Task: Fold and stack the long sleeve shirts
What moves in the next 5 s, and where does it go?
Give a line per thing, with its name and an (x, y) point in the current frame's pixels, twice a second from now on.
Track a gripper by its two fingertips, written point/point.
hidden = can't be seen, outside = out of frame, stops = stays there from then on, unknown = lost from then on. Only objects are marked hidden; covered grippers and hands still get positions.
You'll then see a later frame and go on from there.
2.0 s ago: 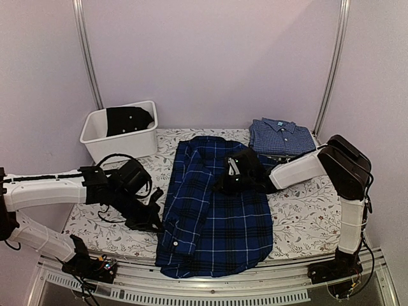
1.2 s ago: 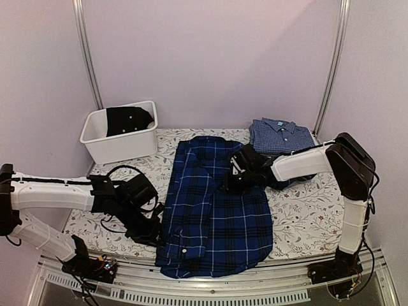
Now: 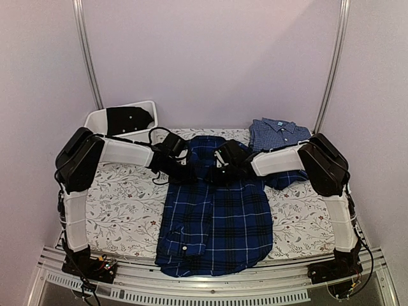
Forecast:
dark blue plaid long sleeve shirt: (221, 206) (215, 203) (212, 201) stops
robot's left gripper: (193, 182)/(196, 181) (186, 179)/(189, 178) (179, 177)/(183, 176) (179, 177)/(183, 177) (178, 177)/(186, 177) (189, 162)/(203, 166) (172, 140)/(196, 144) (151, 136)/(175, 136) (151, 139)/(175, 139) (155, 144)/(179, 144) (164, 151)/(186, 153)
robot's right gripper: (204, 180)/(210, 181) (216, 167)/(224, 167) (231, 207)/(239, 206) (232, 264)/(239, 259) (217, 259)/(226, 253) (256, 184)/(274, 186) (299, 163)/(312, 171) (309, 169)/(319, 179) (305, 169)/(308, 174) (308, 169)/(308, 169) (296, 156)/(296, 156)

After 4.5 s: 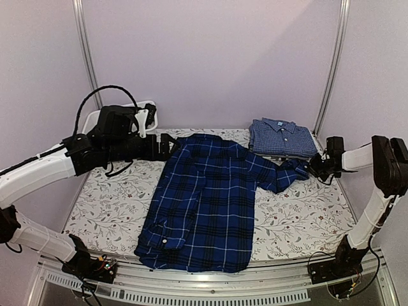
dark blue plaid long sleeve shirt: (210, 203) (209, 203) (207, 203) (205, 203) (205, 203) (205, 203) (202, 197) (199, 194) (198, 194) (198, 194) (203, 193)
robot's left gripper: (155, 144)/(179, 145) (165, 153)/(187, 154) (187, 160)/(207, 163) (211, 170)/(232, 176) (215, 165)/(230, 169) (218, 163)/(219, 163) (194, 133)/(194, 133) (164, 114)/(164, 114) (155, 118)/(155, 118) (164, 108)/(165, 108) (169, 94)/(169, 94)
robot's right gripper: (308, 168)/(308, 168) (294, 155)/(294, 155) (251, 152)/(251, 152) (227, 158)/(227, 158) (222, 157)/(222, 157) (220, 152)/(230, 156) (252, 166)/(266, 171) (250, 175)/(265, 180) (240, 187)/(255, 191) (249, 203)/(249, 203) (242, 209)/(253, 210)

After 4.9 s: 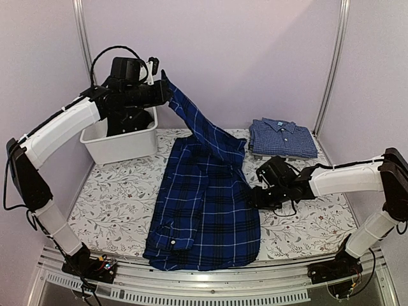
dark blue plaid long sleeve shirt: (203, 193) (202, 193) (198, 191) (192, 191) stops
robot's left gripper: (170, 94)/(171, 94) (166, 98)/(166, 98) (164, 97)/(165, 97) (141, 86)/(141, 86) (137, 95)/(138, 95) (140, 98)/(141, 98) (142, 100)/(142, 100) (142, 100)/(143, 100) (144, 99)/(144, 99) (145, 89)/(145, 89) (148, 87)/(148, 87)
robot's right gripper: (246, 204)/(256, 205) (239, 250)/(252, 249) (243, 253)/(244, 253) (211, 252)/(213, 252) (197, 248)/(200, 247) (195, 249)/(204, 246) (192, 261)/(203, 256) (201, 257)/(201, 257) (196, 249)/(196, 249) (191, 251)/(191, 251) (187, 253)/(189, 253)

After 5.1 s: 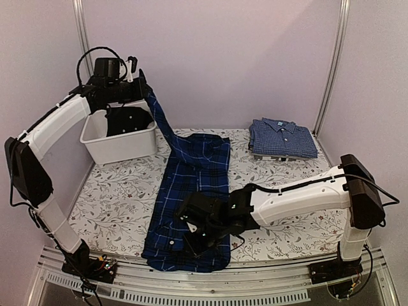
dark blue plaid long sleeve shirt: (190, 193) (191, 197) (192, 199) (194, 202) (194, 206) stops
robot's left gripper: (148, 90)/(148, 90) (153, 107)/(154, 107) (167, 112)/(167, 112) (185, 129)/(185, 129) (195, 175)/(196, 175) (201, 203)/(201, 204) (198, 209)/(204, 216) (185, 181)/(194, 183) (179, 155)/(187, 155) (179, 153)/(186, 153) (177, 157)/(183, 157)
robot's right gripper: (184, 253)/(190, 251) (202, 188)/(211, 188) (216, 137)/(222, 139) (210, 151)/(215, 153) (216, 156)/(220, 158) (218, 156)/(221, 158) (218, 142)/(223, 144) (211, 150)/(220, 152) (212, 154)/(219, 157) (209, 151)/(212, 153) (215, 150)/(215, 150)

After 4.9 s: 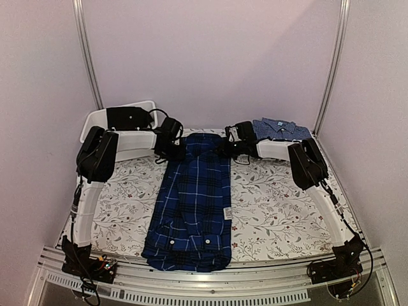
robot's left gripper: (177, 157)/(183, 157) (179, 150)/(186, 150) (181, 145)/(188, 145) (190, 149)/(197, 149) (190, 163)/(196, 164) (190, 166)/(196, 167) (192, 163)/(197, 163) (196, 155)/(202, 155) (187, 142)/(197, 142) (160, 177)/(171, 176) (153, 204)/(162, 203)
robot's right gripper: (215, 150)/(215, 150) (212, 142)/(218, 145) (211, 139)/(215, 142) (211, 141)/(214, 143) (211, 144)/(212, 145) (213, 142)/(213, 142) (214, 134)/(218, 137) (217, 121)/(223, 125) (207, 164)/(213, 166) (197, 181)/(203, 183) (210, 181)/(216, 183)

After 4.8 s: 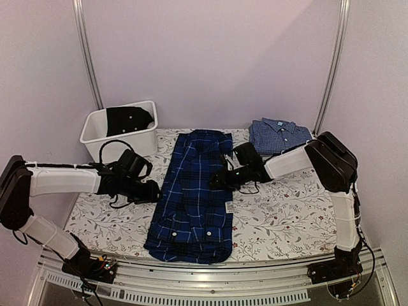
dark blue plaid long sleeve shirt: (195, 199) (195, 199) (195, 199) (200, 195) (205, 191) stops
robot's left gripper: (153, 198)/(163, 197) (155, 210)/(162, 209) (156, 223)/(162, 223) (164, 229)/(169, 228) (172, 222)/(181, 222) (156, 216)/(166, 215) (156, 225)/(164, 221) (161, 231)/(169, 227) (168, 230)/(175, 226) (175, 231)/(180, 228) (174, 234)/(183, 229)
robot's right gripper: (209, 184)/(215, 186) (211, 178)/(217, 181) (193, 181)/(200, 182) (190, 186)/(196, 188) (196, 178)/(203, 180) (219, 185)/(227, 187) (245, 213)/(254, 214) (245, 227)/(253, 230) (242, 225)/(249, 228) (237, 225)/(244, 228) (235, 227)/(242, 230)

